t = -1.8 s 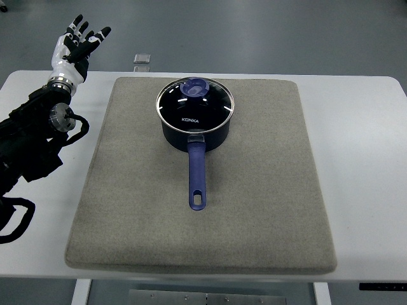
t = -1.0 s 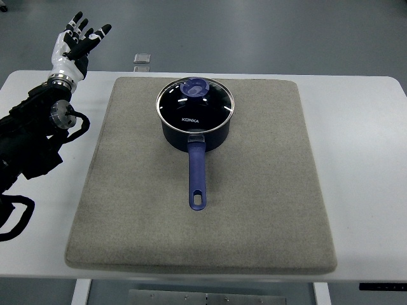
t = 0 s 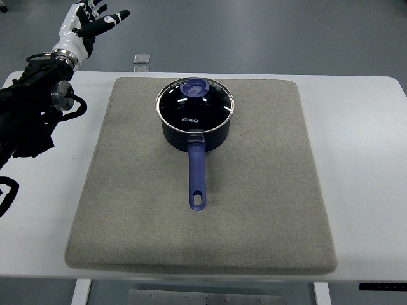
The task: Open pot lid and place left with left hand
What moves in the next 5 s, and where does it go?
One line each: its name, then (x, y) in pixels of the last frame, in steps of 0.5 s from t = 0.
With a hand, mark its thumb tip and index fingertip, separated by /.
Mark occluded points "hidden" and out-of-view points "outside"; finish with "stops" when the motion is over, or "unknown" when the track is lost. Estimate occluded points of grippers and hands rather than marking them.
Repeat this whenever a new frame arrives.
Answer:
left robot hand: (128, 12)/(97, 0) (151, 18)/(125, 0) (159, 37)/(156, 11) (166, 56)/(188, 22) (171, 74)/(213, 34) (166, 83)/(213, 54) (165, 90)/(215, 66) (165, 94)/(217, 73) (164, 99)/(215, 78) (163, 103)/(213, 82) (163, 107)/(211, 85)

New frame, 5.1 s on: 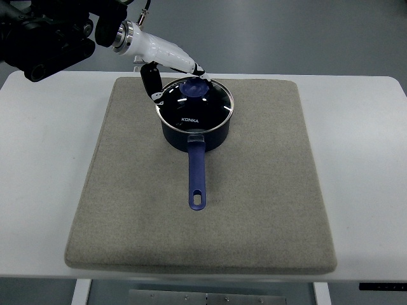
left robot hand: (163, 107)/(211, 86) (163, 108)/(211, 87) (166, 105)/(214, 85) (172, 99)/(218, 81) (174, 101)/(219, 83) (176, 104)/(220, 86) (178, 106)/(221, 88) (179, 103)/(220, 88) (183, 99)/(216, 89) (185, 99)/(212, 87) (183, 98)/(209, 88)

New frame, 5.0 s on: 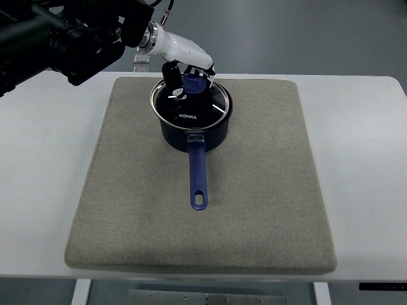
glass pot lid with blue knob: (189, 102) (191, 101) (192, 99) (175, 83) (139, 68) (113, 76) (101, 94) (105, 112) (114, 119) (121, 120) (122, 120)
left robot hand: (183, 98)/(209, 88) (184, 96)/(211, 86) (185, 94)/(212, 84) (168, 77)/(191, 71) (132, 63)/(153, 57) (106, 71)/(127, 66) (94, 88)/(116, 84) (97, 107)/(119, 102) (106, 115)/(126, 109) (113, 117)/(132, 110) (113, 118)/(132, 111)

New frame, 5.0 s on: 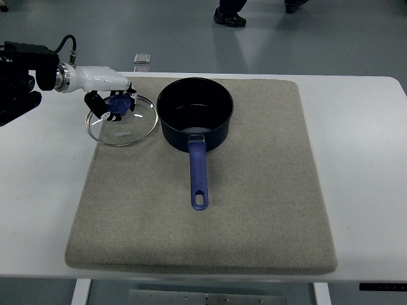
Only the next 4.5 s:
left robot hand: (113, 118)/(132, 111) (116, 120)/(136, 112) (116, 109)/(139, 89) (116, 98)/(142, 67) outside outside outside (86, 7)/(64, 0) (97, 18)/(75, 6) (109, 30)/(87, 12)

